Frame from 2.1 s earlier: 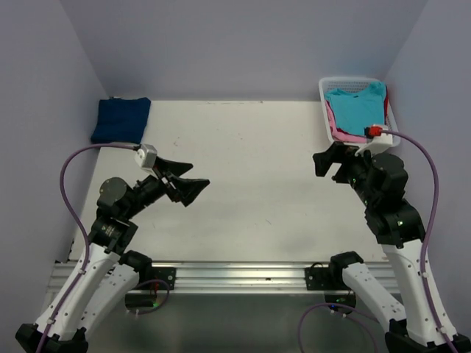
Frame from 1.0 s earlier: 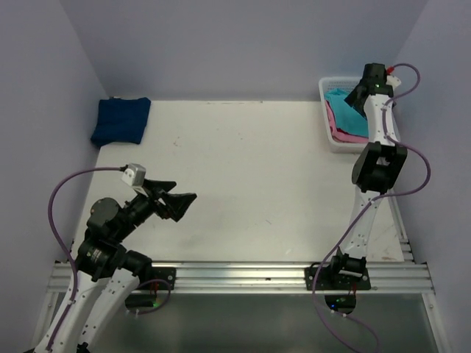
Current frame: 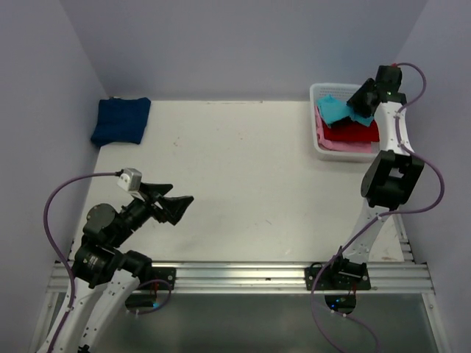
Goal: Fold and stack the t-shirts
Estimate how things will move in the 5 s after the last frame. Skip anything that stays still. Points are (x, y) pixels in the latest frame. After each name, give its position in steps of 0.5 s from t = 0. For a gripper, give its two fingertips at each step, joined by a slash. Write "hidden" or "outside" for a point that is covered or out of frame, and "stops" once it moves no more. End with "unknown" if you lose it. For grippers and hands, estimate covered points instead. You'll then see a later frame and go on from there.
teal t-shirt: (346, 111) (349, 122) (348, 124) (344, 121) (297, 133) (278, 163) (269, 197) (269, 200) (269, 202) stops
robot's left gripper: (173, 185)/(192, 196) (173, 186)/(192, 197) (172, 186)/(191, 196) (172, 186)/(191, 196) (175, 185)/(194, 195) (176, 186)/(195, 193) (198, 218)/(212, 219) (232, 221)/(242, 226) (243, 220)/(254, 222) (242, 226)/(250, 225) (248, 228)/(254, 227)
robot's right gripper: (349, 104)/(355, 110) (345, 104)/(356, 115) (343, 130)/(347, 134) (346, 129)/(346, 129) (319, 94)/(319, 94) (280, 149)/(280, 149) (289, 167)/(289, 167) (287, 173)/(287, 173) (288, 176)/(288, 176) (290, 177)/(290, 177) (290, 179)/(290, 179)

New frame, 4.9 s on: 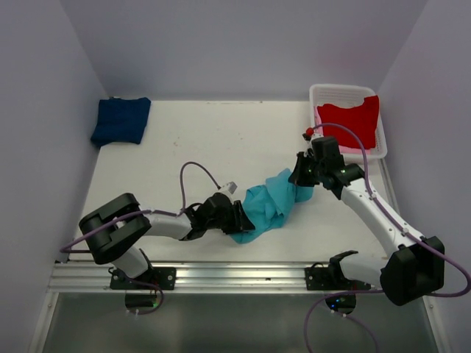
teal t-shirt: (269, 205) (269, 206) (263, 199) (240, 201) (236, 201) (228, 204) (224, 205) (223, 206) (221, 211) (225, 214) (228, 208)
white plastic basket: (347, 123) (347, 123) (347, 123) (347, 123) (347, 123) (353, 121) (358, 120) stops
red t-shirt: (350, 124) (350, 124) (350, 124) (350, 124) (350, 124) (356, 121) (360, 118) stops
pink t-shirt: (344, 132) (344, 132) (344, 132) (344, 132) (344, 132) (351, 132) (357, 131) stops
robot's left gripper: (248, 228)/(254, 227) (252, 228)/(252, 228) (244, 185)/(244, 185) (221, 184)/(221, 184) (213, 187)/(213, 187) (203, 185)/(203, 185) (202, 187)/(202, 187) (201, 188)/(201, 188) (201, 190)/(201, 190) (187, 184)/(187, 184) (161, 156)/(161, 156)
robot's right gripper: (290, 179)/(290, 179) (290, 180)/(290, 180) (294, 182)/(295, 182) (300, 182)/(308, 184) (306, 173)/(306, 173) (330, 155)/(330, 155) (292, 165)/(292, 165) (257, 188)/(258, 188) (233, 200)/(233, 200) (259, 213)/(259, 213) (288, 226)/(288, 226)

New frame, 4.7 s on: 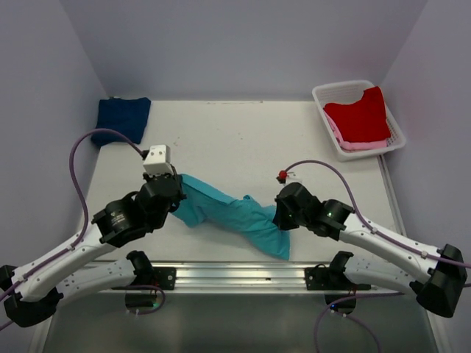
teal t-shirt: (232, 215) (225, 202) (219, 199) (195, 178) (184, 149) (186, 118) (188, 122) (205, 118) (216, 123) (209, 133) (201, 137)
robot's left gripper: (178, 175)/(178, 175) (161, 143)/(161, 143) (158, 126)/(158, 126) (157, 115)/(157, 115) (161, 60)/(161, 60) (128, 17)/(128, 17) (159, 30)/(159, 30) (191, 28)/(191, 28) (197, 23)/(197, 23) (190, 35)/(190, 35) (175, 48)/(175, 48)
robot's right gripper: (275, 221)/(275, 221) (294, 223)/(294, 223) (276, 228)/(276, 228) (265, 218)/(289, 210) (257, 191)/(281, 187) (258, 190)/(282, 188) (247, 193)/(270, 189) (248, 192)/(271, 187) (247, 184)/(270, 178) (218, 192)/(236, 186) (208, 190)/(220, 186)

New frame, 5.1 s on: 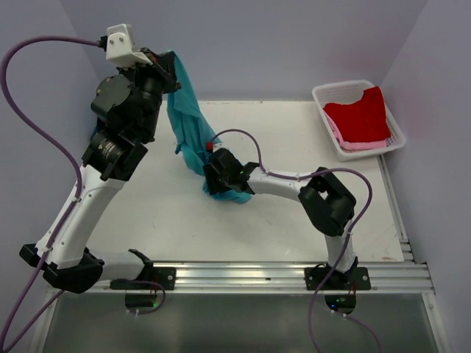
teal t-shirt: (199, 138) (196, 145) (195, 148) (196, 149) (195, 150) (196, 152) (199, 155) (201, 157) stops
robot's left gripper: (171, 51)/(171, 51) (165, 63)/(165, 63) (165, 66)/(165, 66) (165, 67)/(165, 67) (165, 67)/(165, 67) (166, 69)/(166, 69) (168, 72)/(168, 72) (169, 73)/(169, 73) (166, 73)/(166, 73) (168, 75)/(168, 75) (169, 77)/(169, 77)
robot's right gripper: (210, 189)/(220, 185) (219, 195)/(226, 193) (215, 202)/(226, 198) (218, 204)/(225, 201) (223, 205)/(228, 204) (225, 208)/(228, 207) (231, 206)/(231, 206) (234, 199)/(234, 199) (231, 209)/(233, 209) (222, 207)/(226, 205) (223, 206)/(223, 206)

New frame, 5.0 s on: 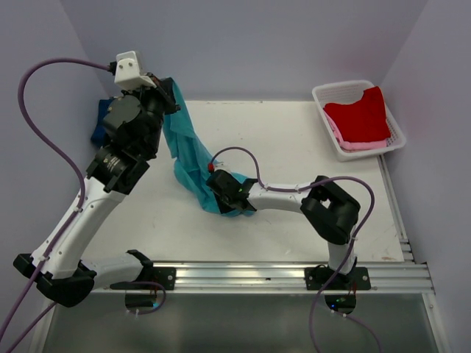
teal t-shirt: (200, 159) (200, 159) (200, 159) (200, 159) (199, 159) (206, 160) (228, 166) (247, 169) (249, 164) (250, 181) (247, 198)
robot's left gripper: (169, 77)/(169, 77) (169, 78)/(169, 78) (169, 78)/(169, 78) (168, 78)/(168, 78) (167, 78)/(167, 78) (167, 78)/(167, 78) (158, 100)/(158, 100) (156, 114)/(156, 114) (137, 111)/(137, 111) (107, 104)/(107, 104) (181, 91)/(181, 91)
robot's right gripper: (223, 206)/(223, 206) (221, 207)/(226, 205) (217, 203)/(222, 200) (218, 207)/(224, 205) (221, 206)/(221, 206) (226, 194)/(226, 194) (289, 139)/(289, 139) (336, 126)/(336, 126) (353, 121)/(353, 121) (399, 107)/(399, 107) (298, 109)/(298, 109)

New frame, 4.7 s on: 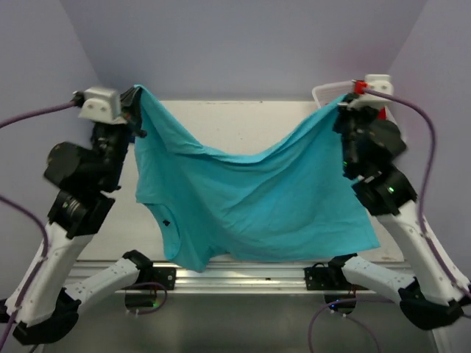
teal t-shirt: (249, 195) (246, 200) (243, 206) (238, 207) (232, 198) (238, 181) (244, 165) stops
robot's left gripper: (139, 85)/(139, 85) (159, 95)/(159, 95) (34, 161)/(34, 161) (175, 124)/(175, 124) (170, 139)/(170, 139) (167, 109)/(167, 109) (170, 112)/(170, 112) (154, 92)/(177, 88) (187, 141)/(206, 139) (187, 167)/(200, 165) (194, 173)/(200, 172)
robot's right gripper: (347, 94)/(347, 94) (312, 107)/(312, 107) (437, 148)/(437, 148) (293, 129)/(293, 129) (292, 135)/(292, 135) (309, 117)/(309, 117) (304, 112)/(310, 113) (295, 119)/(317, 121) (272, 138)/(296, 138) (288, 166)/(298, 167) (290, 177)/(295, 177)

